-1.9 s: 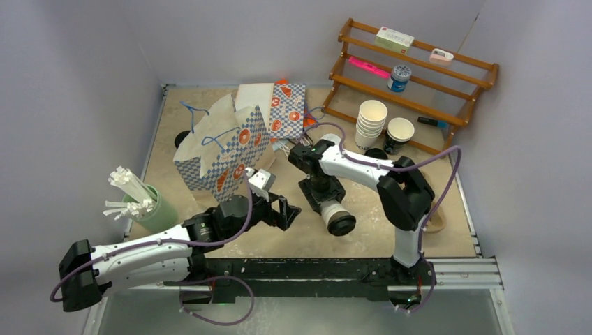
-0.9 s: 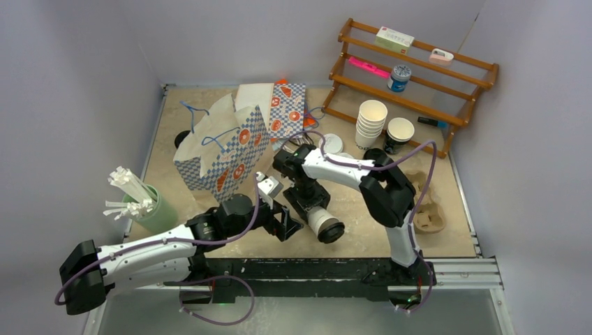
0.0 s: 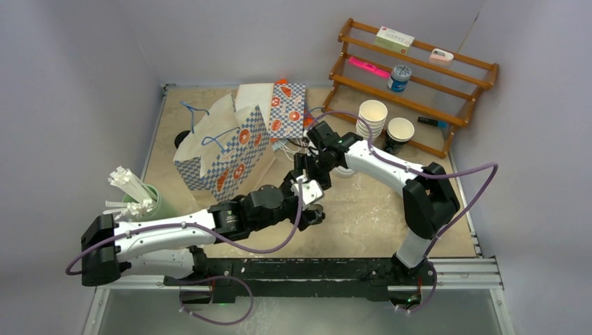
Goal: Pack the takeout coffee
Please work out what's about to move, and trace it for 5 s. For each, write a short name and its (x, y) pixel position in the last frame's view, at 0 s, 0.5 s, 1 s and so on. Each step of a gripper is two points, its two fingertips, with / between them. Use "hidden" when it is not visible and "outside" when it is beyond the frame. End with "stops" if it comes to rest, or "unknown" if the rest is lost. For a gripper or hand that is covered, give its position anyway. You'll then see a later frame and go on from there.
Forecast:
white coffee cup with black lid: (313, 205) (313, 205) hidden hidden (318, 219) (315, 228) (312, 231) (311, 229) (314, 219) (312, 207) (324, 201)
robot's left gripper: (308, 185)/(322, 210) (313, 187)/(322, 207) (312, 188)/(318, 204) (319, 193)/(319, 195) (307, 179)/(307, 181) (286, 188)/(304, 204) (291, 210)/(307, 220) (297, 213)/(306, 217) (301, 206)/(310, 211) (288, 200)/(303, 207) (277, 202)/(293, 208)
robot's right gripper: (293, 192)/(309, 193) (291, 193)/(307, 194) (291, 193)/(306, 194) (289, 191)/(307, 192) (304, 172)/(327, 175) (332, 202)/(356, 206) (316, 242)/(337, 242) (319, 228)/(332, 228) (326, 220)/(335, 219) (320, 204)/(327, 203) (328, 196)/(334, 193)

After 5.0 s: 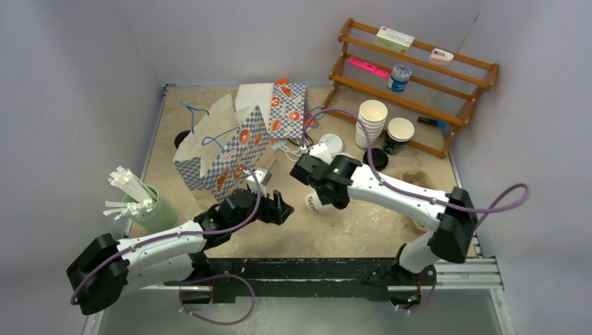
white coffee cup with black lid: (326, 201) hidden (331, 189) hidden hidden (325, 195) stops
robot's left gripper: (277, 202)/(293, 208) (276, 202)/(292, 209) (278, 204)/(293, 210) (272, 210)/(287, 215) (275, 206)/(289, 212) (286, 193)/(302, 204) (306, 176)/(319, 186) (312, 170)/(325, 179) (313, 174)/(325, 182) (318, 177)/(327, 184) (319, 177)/(328, 183)
robot's right gripper: (330, 196)/(336, 193) (334, 190)/(338, 186) (329, 191)/(333, 186) (321, 201)/(331, 185) (314, 213)/(332, 191) (315, 183)/(342, 173) (336, 182)/(351, 183) (343, 196)/(349, 199) (337, 194)/(342, 198) stops

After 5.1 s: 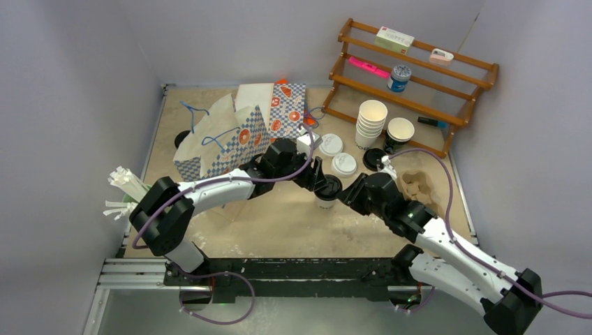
robot's right gripper: (338, 195)/(344, 199) (333, 181)/(350, 190) (332, 180)/(345, 190) (332, 184)/(342, 192) (331, 187)/(338, 193) (331, 186)/(339, 194) (327, 187)/(339, 198) (323, 188)/(331, 199) (326, 192)/(329, 198) stops

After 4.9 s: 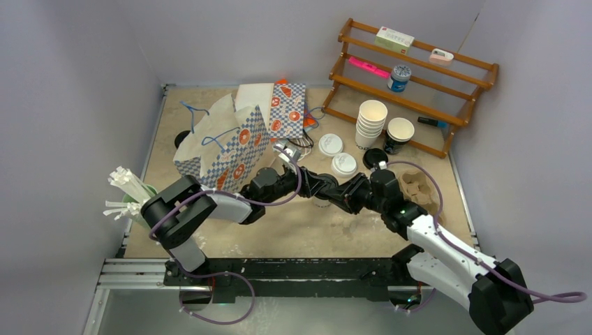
robot's left gripper: (318, 176)/(326, 183) (318, 176)/(326, 182) (317, 175)/(325, 180) (319, 173)/(327, 178) (321, 171)/(331, 177) (322, 171)/(336, 179) (313, 167)/(328, 177) (309, 165)/(324, 175) (313, 167)/(322, 173) (313, 172)/(321, 177) (313, 175)/(321, 180)
robot's right gripper: (326, 192)/(330, 198) (326, 192)/(330, 197) (327, 189)/(331, 194) (327, 188)/(332, 192) (327, 185)/(333, 191) (332, 184)/(345, 192) (330, 170)/(345, 174) (336, 174)/(348, 176) (335, 172)/(346, 173) (330, 174)/(340, 175) (327, 175)/(337, 176)

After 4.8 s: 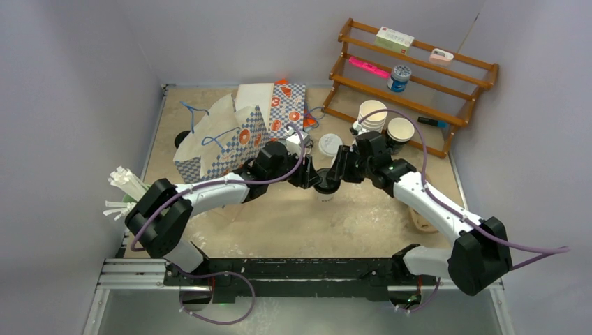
robot's left gripper: (313, 175)/(321, 179) (313, 176)/(321, 180) (311, 174)/(323, 180) (317, 176)/(324, 180) (316, 176)/(324, 180) (317, 177)/(324, 180) (316, 178)/(323, 181) (317, 176)/(325, 180) (313, 164)/(328, 171) (264, 135)/(287, 144) (210, 144)/(240, 150)
robot's right gripper: (327, 175)/(337, 176) (326, 175)/(336, 176) (326, 174)/(336, 176) (327, 175)/(337, 177) (327, 176)/(337, 177) (327, 175)/(337, 177) (327, 175)/(337, 177) (327, 174)/(339, 175) (326, 164)/(350, 165) (320, 181)/(346, 175) (320, 180)/(346, 174)

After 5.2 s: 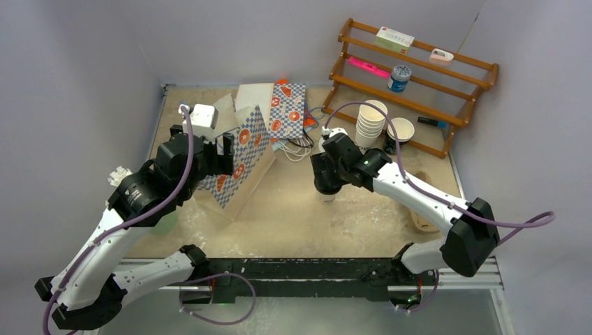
blue checkered paper bag: (225, 155) (225, 155) (225, 155) (225, 155) (225, 155) (225, 155) (227, 158) (233, 166) (240, 173) (265, 180) (288, 185)
robot's left gripper: (202, 144)/(232, 150) (194, 144)/(226, 148) (201, 145)/(232, 151) (207, 145)/(238, 153) (212, 147)/(241, 155) (213, 147)/(242, 156) (214, 147)/(242, 156) (216, 155)/(241, 164) (252, 164)/(253, 165) (294, 186)/(298, 189) (290, 158)/(308, 171)
robot's right gripper: (319, 182)/(344, 175) (319, 183)/(341, 176) (321, 178)/(344, 172) (322, 180)/(342, 175) (319, 181)/(341, 175) (320, 187)/(342, 180) (321, 188)/(340, 181) (323, 183)/(343, 177) (327, 177)/(348, 171) (343, 169)/(365, 165) (349, 168)/(372, 164)

